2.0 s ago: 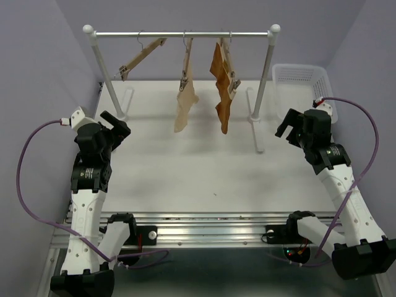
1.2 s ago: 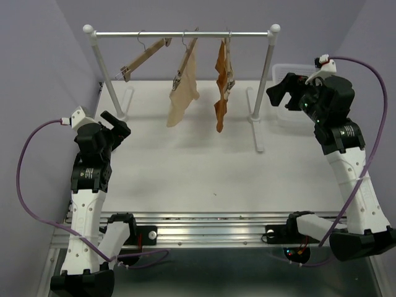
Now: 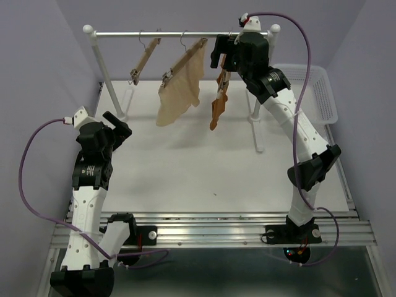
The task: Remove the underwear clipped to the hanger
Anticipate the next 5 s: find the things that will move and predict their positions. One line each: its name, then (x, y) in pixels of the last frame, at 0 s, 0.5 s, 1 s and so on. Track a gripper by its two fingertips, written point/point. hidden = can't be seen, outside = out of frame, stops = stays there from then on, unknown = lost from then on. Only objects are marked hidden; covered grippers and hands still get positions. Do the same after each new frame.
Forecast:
brown underwear: (220, 88) (220, 88) (220, 88) (222, 87) (223, 84) (221, 79) (229, 78) (233, 91) (238, 121) (233, 151) (230, 156)
wooden clip hanger: (226, 63) (226, 63) (226, 63) (227, 63) (229, 63) (228, 57) (235, 57) (238, 69) (234, 100) (221, 128) (219, 141)
robot's left gripper: (108, 138)/(125, 124) (109, 138)/(126, 124) (109, 138)/(127, 124) (109, 137)/(127, 124) (108, 137)/(126, 124) (108, 137)/(126, 124) (110, 136)/(127, 123) (113, 135)/(130, 123) (127, 131)/(145, 125) (159, 133)/(174, 141) (174, 140)/(184, 158)
robot's right gripper: (213, 53)/(236, 55) (216, 55)/(235, 57) (219, 57)/(233, 58) (224, 58)/(232, 58) (228, 57)/(230, 57) (226, 53)/(229, 53) (234, 53)/(237, 53) (237, 64)/(240, 64) (238, 97)/(240, 96) (222, 135)/(222, 132) (221, 143)/(220, 141)

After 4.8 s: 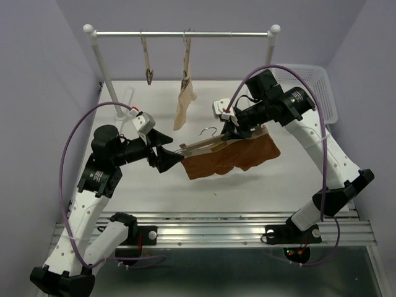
brown underwear: (231, 155) (230, 157) (230, 157) (230, 156) (244, 155) (252, 153) (247, 154) (242, 158) (234, 166) (225, 174) (222, 180)
wooden clip hanger: (218, 139) (220, 143) (219, 142) (219, 141) (219, 141) (217, 139) (215, 136) (214, 128) (212, 119) (205, 120) (202, 125)
robot's left gripper: (173, 140)/(184, 156) (181, 143)/(190, 160) (183, 146)/(190, 161) (184, 149)/(189, 159) (184, 151)/(187, 157) (183, 147)/(189, 157) (171, 136)/(186, 148) (143, 121)/(162, 118) (169, 128)/(180, 123) (190, 125)/(196, 124) (190, 120)/(192, 120)
robot's right gripper: (220, 140)/(219, 137) (221, 145)/(220, 142) (221, 145)/(220, 142) (220, 144)/(219, 141) (219, 144)/(219, 141) (218, 142)/(218, 139) (216, 137)/(216, 134) (216, 129)/(216, 126) (212, 118)/(214, 117) (205, 124)/(205, 124) (203, 132)/(204, 131)

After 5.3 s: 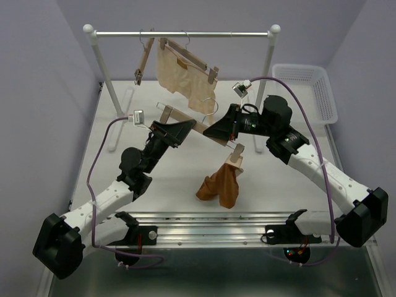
brown underwear: (222, 183) (217, 184) (216, 179) (211, 178) (210, 181) (209, 183) (209, 183) (208, 183) stops
wooden clip hanger: (200, 127) (197, 124) (192, 124) (190, 125) (192, 127) (191, 126) (191, 125) (191, 124) (191, 123) stops
robot's left gripper: (193, 120)/(194, 119) (192, 117)/(192, 117) (184, 116)/(184, 116) (186, 118)/(186, 118) (187, 119)/(187, 118) (187, 118)/(187, 118) (187, 118)/(187, 117) (187, 116)/(187, 116) (188, 115)/(188, 115) stops
robot's right gripper: (203, 134)/(203, 133) (201, 133)/(204, 131) (212, 132)/(223, 128) (222, 133)/(233, 132) (220, 146)/(227, 146) (220, 147)/(223, 148) (220, 149)/(223, 150) (220, 150)/(222, 152) (220, 152)/(221, 153) (220, 151)/(221, 152) (220, 148)/(220, 149)

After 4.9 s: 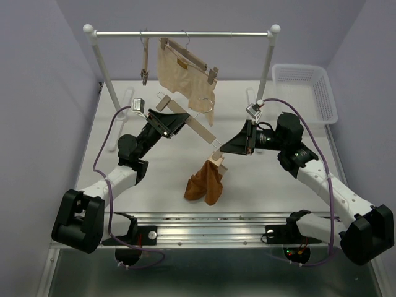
brown underwear: (206, 181) (205, 179) (206, 177) (205, 173) (205, 171) (206, 170) (208, 170) (207, 169) (207, 168) (217, 173) (217, 172)
wooden clip hanger: (190, 121) (188, 119) (186, 117) (186, 114) (186, 113) (186, 111) (186, 111) (187, 105) (189, 102) (187, 116) (194, 110)
robot's left gripper: (189, 115)/(188, 113) (188, 117)/(187, 118) (183, 126)/(188, 133) (195, 140)/(201, 150) (201, 145)/(209, 157) (212, 152)/(216, 159) (212, 153)/(212, 153) (208, 152)/(208, 152) (211, 153)/(211, 153) (222, 159)/(222, 159) (223, 158)/(223, 158)
robot's right gripper: (220, 149)/(221, 150) (219, 145)/(220, 146) (219, 141)/(219, 142) (218, 138)/(218, 140) (217, 136)/(217, 138) (217, 135)/(217, 136) (217, 134)/(217, 135) (219, 131)/(219, 132) (219, 128)/(220, 129) (221, 127)/(222, 128) (227, 125)/(228, 126)

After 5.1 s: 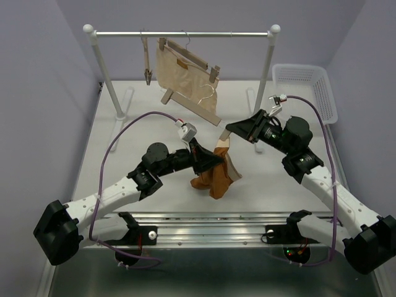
brown underwear: (217, 172) (217, 175) (207, 173) (189, 169) (181, 166) (181, 165) (181, 165) (181, 165) (181, 165) (181, 163) (187, 156)
wooden clip hanger: (196, 109) (207, 98) (213, 110) (237, 121) (253, 106) (249, 73) (247, 59) (247, 57) (247, 58) stops
robot's left gripper: (223, 158)/(223, 158) (222, 162)/(222, 162) (212, 158)/(212, 158) (192, 152)/(192, 152) (185, 147)/(185, 147) (183, 145)/(183, 145) (183, 145)/(183, 145) (183, 145)/(183, 145) (183, 145)/(183, 145) (184, 145)/(184, 145) (189, 133)/(189, 133)
robot's right gripper: (227, 124)/(229, 125) (234, 117)/(237, 118) (237, 129)/(240, 128) (263, 136)/(268, 135) (266, 121)/(272, 119) (264, 92)/(271, 89) (261, 78)/(269, 76) (259, 74)/(266, 73) (256, 78)/(270, 76) (252, 92)/(277, 85) (215, 160)/(221, 144)

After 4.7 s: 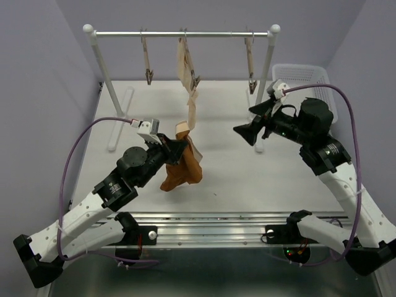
brown underwear: (183, 160) (189, 153) (193, 147) (228, 159) (278, 132) (303, 92) (303, 90) (303, 103) stops
robot's left gripper: (186, 141)/(186, 141) (193, 132)/(193, 132) (200, 131)/(200, 131) (184, 128)/(200, 128) (172, 131)/(191, 128) (165, 130)/(185, 126) (154, 133)/(174, 127) (151, 135)/(171, 128) (152, 132)/(172, 125) (153, 126)/(176, 123) (157, 89)/(183, 91)
robot's right gripper: (232, 127)/(247, 109) (207, 164)/(210, 146) (191, 147)/(192, 146) (232, 144)/(232, 144) (289, 114)/(289, 114) (313, 68)/(313, 68) (312, 59)/(312, 59) (301, 75)/(320, 76) (309, 76)/(333, 84) (277, 120)/(297, 126) (269, 121)/(288, 123)

